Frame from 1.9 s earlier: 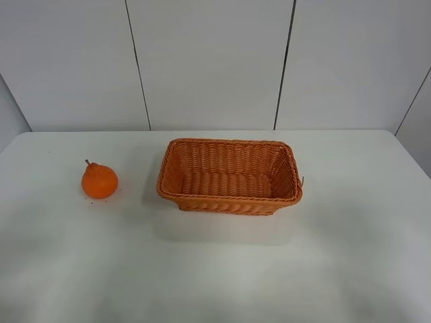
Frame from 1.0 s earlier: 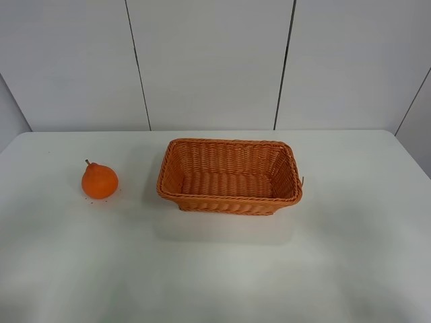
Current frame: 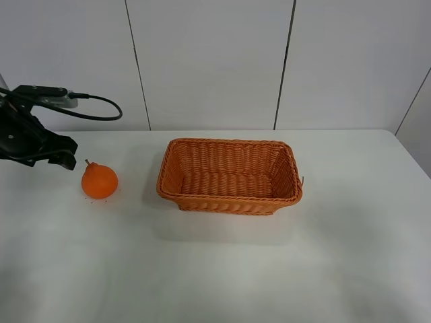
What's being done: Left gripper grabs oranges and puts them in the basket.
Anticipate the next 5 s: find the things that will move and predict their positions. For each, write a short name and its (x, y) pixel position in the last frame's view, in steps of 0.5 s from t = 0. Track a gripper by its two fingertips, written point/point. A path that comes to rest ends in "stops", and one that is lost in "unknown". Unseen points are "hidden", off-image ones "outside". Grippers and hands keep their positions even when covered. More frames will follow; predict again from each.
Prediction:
orange with stem: (100, 181) (100, 181) (100, 182) (100, 185) (95, 180) (93, 158) (141, 146) (202, 157) (226, 164) (228, 165) (227, 170)
black robot gripper: (71, 170)/(32, 166) (94, 173)/(59, 170) (107, 179)/(78, 175) (105, 187)/(83, 179) (99, 183)/(81, 174) (98, 161)/(79, 152) (145, 151)/(127, 140) (205, 160)/(191, 149) (230, 167)/(216, 156) (232, 167)/(218, 156) (230, 172)/(217, 161)

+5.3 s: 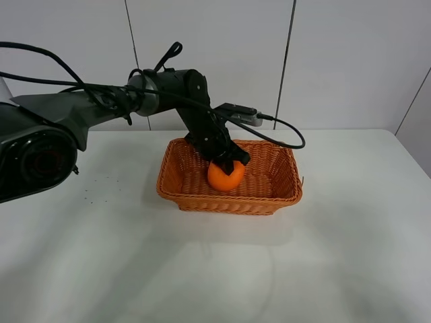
black robot gripper: (229, 175)/(216, 164) (233, 177)/(215, 166) (243, 174)/(213, 161) (239, 169)/(208, 154) (216, 132)/(182, 118) (167, 107)/(130, 96) (108, 93)/(68, 86) (71, 88)/(28, 87) (37, 63)/(3, 62) outside outside

